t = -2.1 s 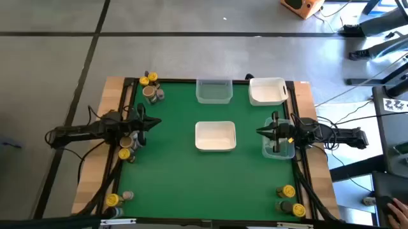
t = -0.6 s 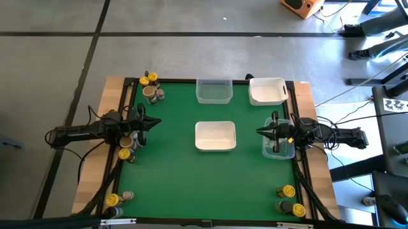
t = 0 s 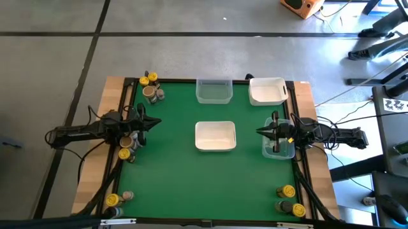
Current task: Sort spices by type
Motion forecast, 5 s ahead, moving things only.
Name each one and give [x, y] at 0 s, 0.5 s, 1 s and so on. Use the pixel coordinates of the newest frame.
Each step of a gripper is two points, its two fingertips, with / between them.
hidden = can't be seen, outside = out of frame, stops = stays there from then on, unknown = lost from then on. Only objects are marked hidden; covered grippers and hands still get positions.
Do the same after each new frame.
robot's left gripper: [161, 121]/[161, 121] [161, 121]/[161, 121] [154, 112]/[154, 112] [153, 110]/[153, 110] [150, 108]/[150, 108] [151, 109]/[151, 109] [151, 109]/[151, 109] [148, 107]/[148, 107] stops
robot's right gripper: [256, 132]/[256, 130] [256, 131]/[256, 130] [260, 129]/[260, 128] [266, 130]/[265, 128] [255, 130]/[255, 129] [251, 157]/[251, 156] [267, 180]/[268, 178] [284, 184]/[286, 182] [283, 195]/[292, 189] stops

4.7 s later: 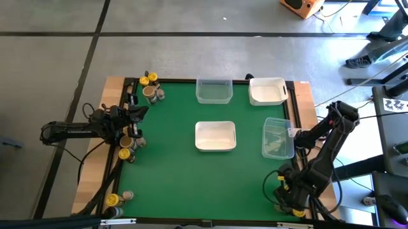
yellow-lidded spice jar: [286, 191] [284, 190] [279, 184] [273, 166] [261, 139] hidden hidden hidden hidden [273, 130] hidden
robot's left gripper: [148, 107]/[148, 107] [148, 107]/[148, 107] [148, 107]/[148, 107] [147, 107]/[147, 107] [147, 107]/[147, 107] [147, 107]/[147, 107] [147, 107]/[147, 107] [147, 107]/[147, 107] [147, 107]/[147, 107] [150, 100]/[151, 106] [149, 79]/[157, 85]
robot's right gripper: [283, 194]/[294, 187] [282, 196]/[292, 189] [282, 194]/[289, 187] [277, 169]/[285, 162] [263, 142]/[271, 136] [274, 129]/[282, 124] [278, 130]/[286, 125] [272, 132]/[280, 126] [275, 128]/[284, 122] [241, 119]/[248, 110] [229, 127]/[234, 117]

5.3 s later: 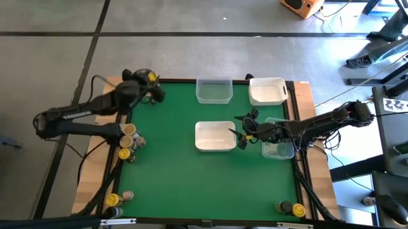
brown-lidded spice jar: [150, 95] [150, 95] [150, 95] [150, 95] [150, 95] [149, 95] [151, 97] [154, 99] [155, 99] [156, 100] [159, 103]
robot's left gripper: [151, 70]/[160, 75] [153, 70]/[160, 74] [150, 70]/[157, 74] [142, 68]/[153, 73] [142, 75]/[156, 80] [145, 87]/[158, 92] [144, 89]/[157, 94] [148, 90]/[161, 96] [148, 91]/[161, 97] [151, 95]/[162, 100] [158, 99]/[166, 105]

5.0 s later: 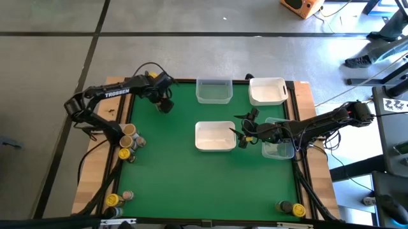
brown-lidded spice jar: [159, 103] hidden hidden hidden [202, 86] stops
robot's left gripper: [158, 99]/[166, 105] [180, 91]/[188, 98] [197, 75]/[205, 82] [200, 74]/[207, 81] [200, 80]/[207, 86] [201, 78]/[208, 85] [201, 79]/[210, 86] [201, 75]/[210, 84] [191, 79]/[199, 90] [183, 82]/[192, 95] [176, 90]/[187, 103]

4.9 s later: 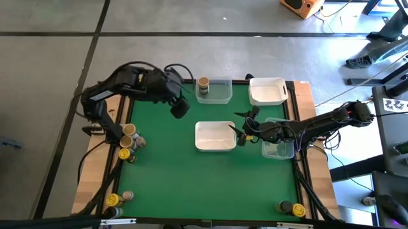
robot's left gripper: [177, 87]/[187, 101] [169, 97]/[180, 110] [145, 106]/[158, 115] [137, 123]/[150, 131] [139, 126]/[143, 129] [143, 126]/[143, 126] [146, 124]/[146, 124] [137, 129]/[137, 129] [132, 131]/[132, 131] [130, 131]/[130, 131] [139, 127]/[139, 127]

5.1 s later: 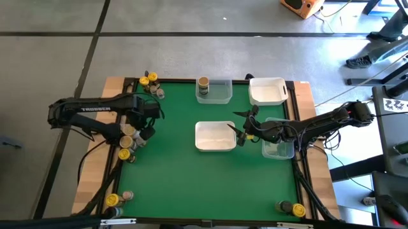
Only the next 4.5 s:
robot's left gripper: [140, 126]/[140, 126] [147, 122]/[147, 122] [170, 113]/[171, 114] [167, 109]/[172, 117] [139, 116]/[145, 126] [134, 122]/[140, 131] [133, 119]/[140, 130] [129, 120]/[137, 133] [125, 123]/[134, 135] [126, 123]/[134, 135]

